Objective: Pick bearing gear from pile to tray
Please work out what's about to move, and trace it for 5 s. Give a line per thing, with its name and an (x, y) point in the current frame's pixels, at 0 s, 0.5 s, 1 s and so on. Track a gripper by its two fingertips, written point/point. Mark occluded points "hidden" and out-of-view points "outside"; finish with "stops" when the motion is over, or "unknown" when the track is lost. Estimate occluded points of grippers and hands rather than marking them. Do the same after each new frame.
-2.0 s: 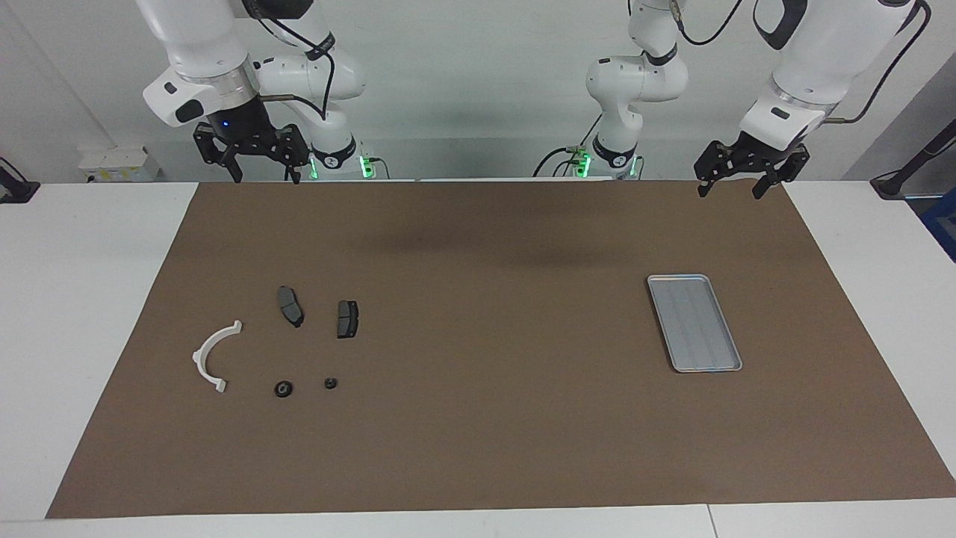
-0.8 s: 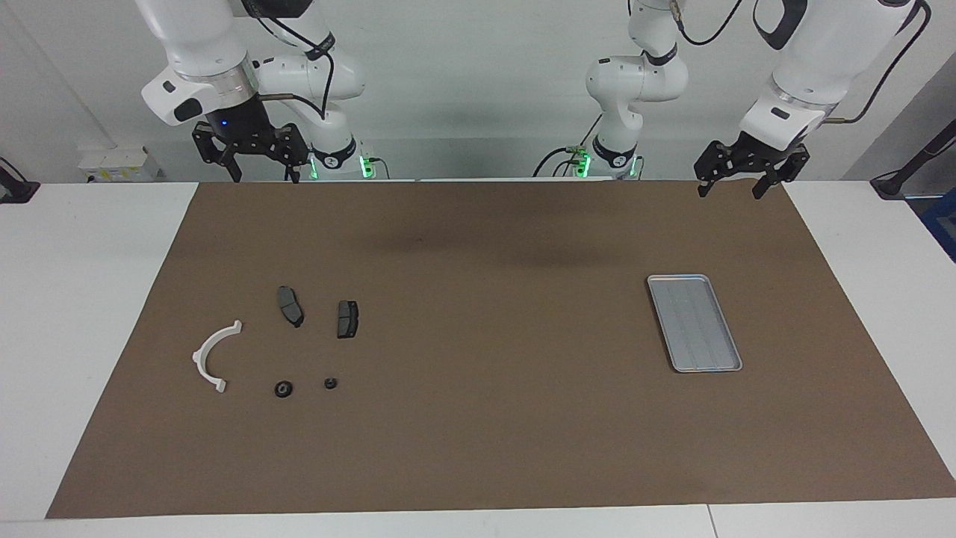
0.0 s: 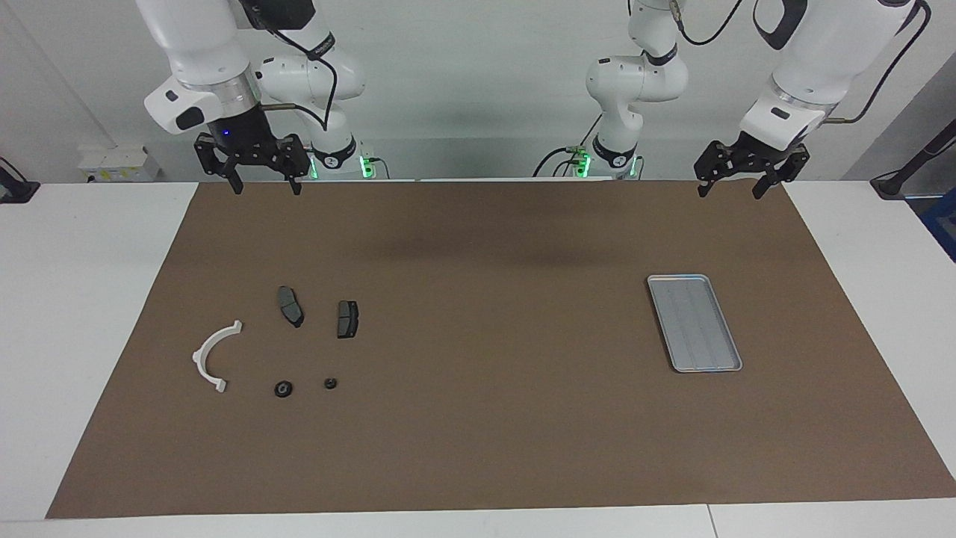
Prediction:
small black bearing gear: (330, 384) (330, 384) (330, 384) (330, 384) (330, 384) (330, 384) (330, 384) (330, 384) (331, 381) (358, 316) (436, 294)
robot's left gripper: (706, 193)/(757, 194) (706, 193)/(757, 194) (706, 193)/(757, 194) (706, 193)/(757, 194) (706, 193)/(757, 194) (717, 192)/(767, 191) (715, 194)/(765, 193) (720, 199)/(769, 196) (723, 203)/(772, 200) (732, 208)/(781, 204) (739, 208)/(788, 204)
robot's right gripper: (241, 191)/(296, 192) (271, 287)/(319, 290) (305, 341)/(348, 349) (312, 367)/(351, 380) (306, 375)/(344, 390) (315, 376)/(345, 390) (319, 383)/(335, 390) (322, 385)/(331, 389) (317, 370)/(327, 374) (344, 315)/(355, 319) (455, 284)/(464, 291)

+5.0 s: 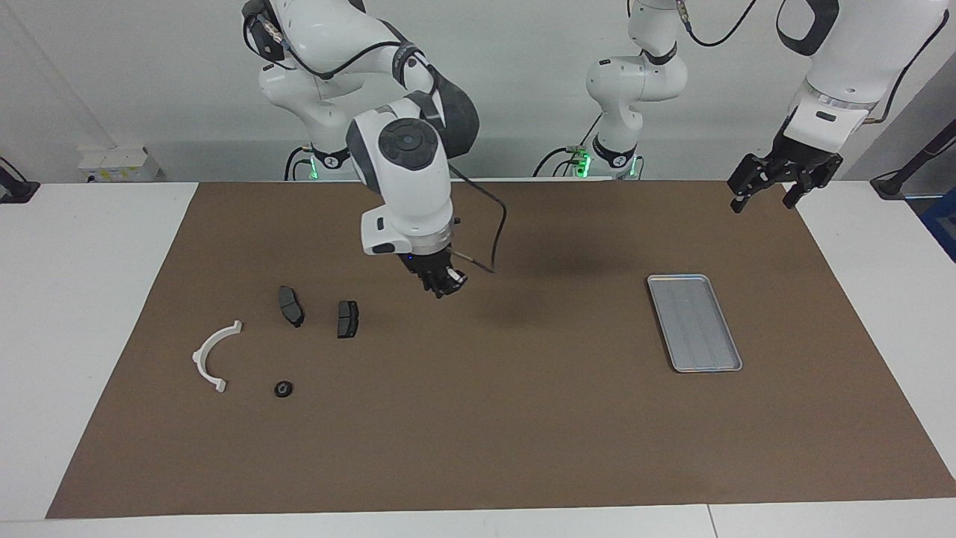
small black bearing gear: (441, 293) (510, 298) (523, 312) stops
robot's left gripper: (739, 208)/(787, 204) (738, 208)/(786, 204) (739, 210)/(788, 205) (734, 212)/(782, 208) (711, 210)/(759, 207) (636, 235)/(682, 231) (546, 294)/(587, 289) (516, 320)/(555, 314) (509, 319)/(547, 313) (506, 320)/(544, 315) (518, 322)/(533, 320)
robot's right gripper: (459, 284)/(467, 291) (501, 294)/(508, 301) (515, 311)/(522, 318) (515, 313)/(523, 321) (487, 304)/(512, 332) (383, 326)/(419, 350) (272, 351)/(314, 368) (261, 369)/(298, 387) (263, 374)/(299, 391) (267, 378)/(299, 393) (275, 385)/(289, 391)

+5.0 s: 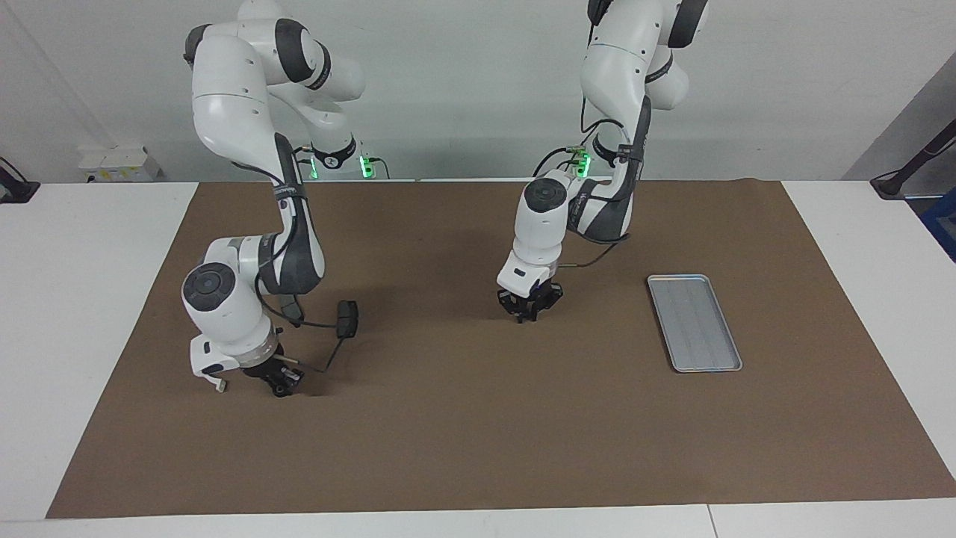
small black bearing gear: (524, 317) (553, 320) (737, 303) (730, 312) (701, 310) (685, 306) stops
large black bearing gear: (284, 389) (282, 380) (357, 329) (448, 310) (507, 305) (514, 320) stops
robot's left gripper: (519, 322)/(533, 320) (567, 326)/(577, 324) (743, 304)/(754, 304) (718, 318)/(728, 319) (693, 314)/(702, 314) (678, 310)/(693, 310) (674, 297)/(716, 294) (586, 308)/(625, 298) (518, 327)/(554, 315) (497, 325)/(533, 313) (489, 327)/(524, 316)
robot's right gripper: (275, 385)/(289, 391) (276, 372)/(291, 377) (345, 326)/(360, 333) (456, 299)/(468, 310) (507, 306)/(517, 316) (507, 319)/(516, 329) (495, 313)/(515, 336) (440, 325)/(467, 354) (360, 335)/(398, 356) (290, 345)/(337, 353) (274, 347)/(323, 350)

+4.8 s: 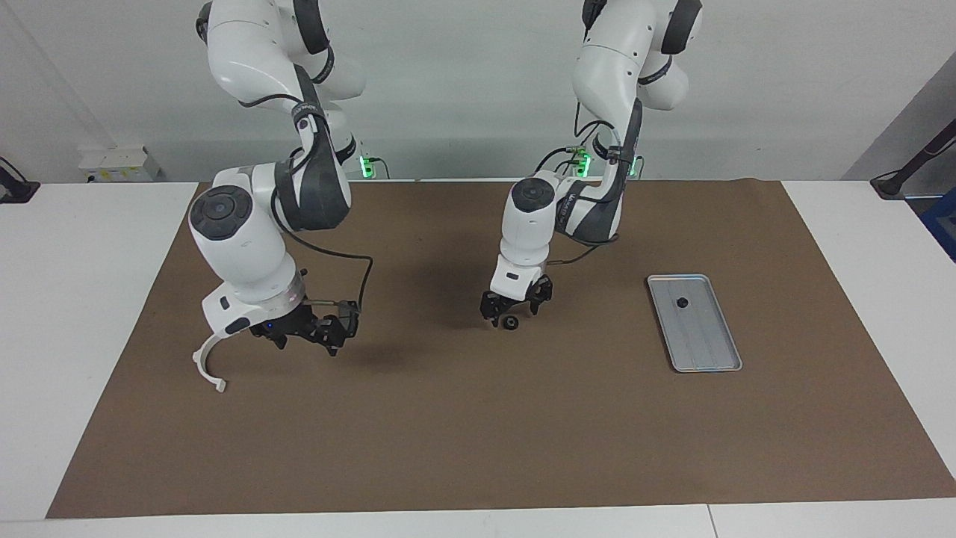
large black bearing gear: (511, 323) (511, 323) (519, 334) (620, 329) (727, 317) (715, 321) (699, 324) (693, 326) stops
robot's left gripper: (494, 326)/(530, 315) (493, 329)/(519, 321) (512, 338)/(526, 334) (649, 318)/(666, 315) (735, 314)/(752, 314) (706, 324)/(722, 324) (692, 325)/(707, 325) (687, 326)/(702, 327) (687, 327)/(702, 327) (686, 327)/(701, 328) (702, 310)/(746, 311)
robot's right gripper: (283, 345)/(331, 351) (261, 345)/(312, 343) (245, 268)/(299, 267) (234, 197)/(289, 197) (237, 176)/(293, 175) stops

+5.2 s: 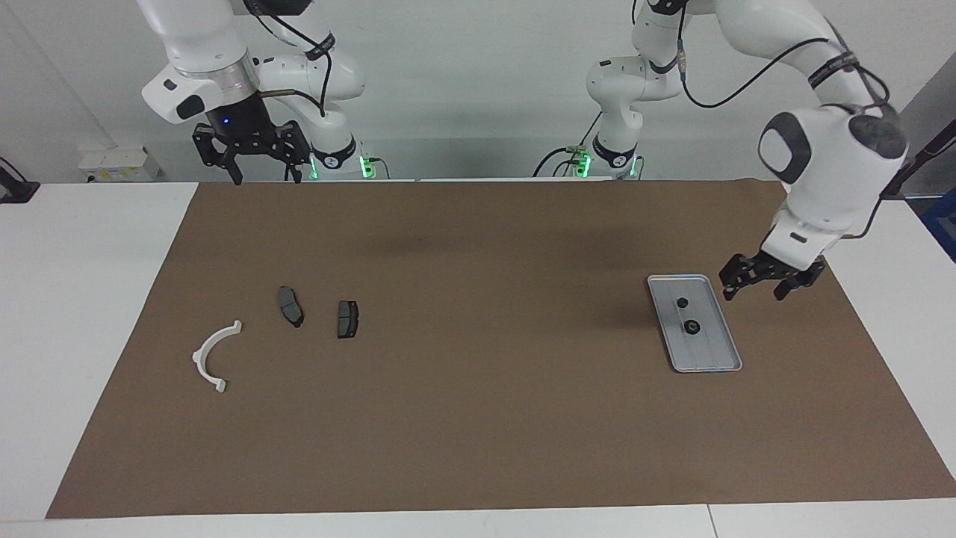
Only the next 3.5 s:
robot's left gripper: (738, 293)/(785, 292) (794, 257)/(840, 246) (740, 212)/(789, 206) (707, 205)/(757, 201) (704, 202)/(753, 201) (705, 203)/(755, 201) (705, 201)/(755, 199) (711, 195)/(761, 193)

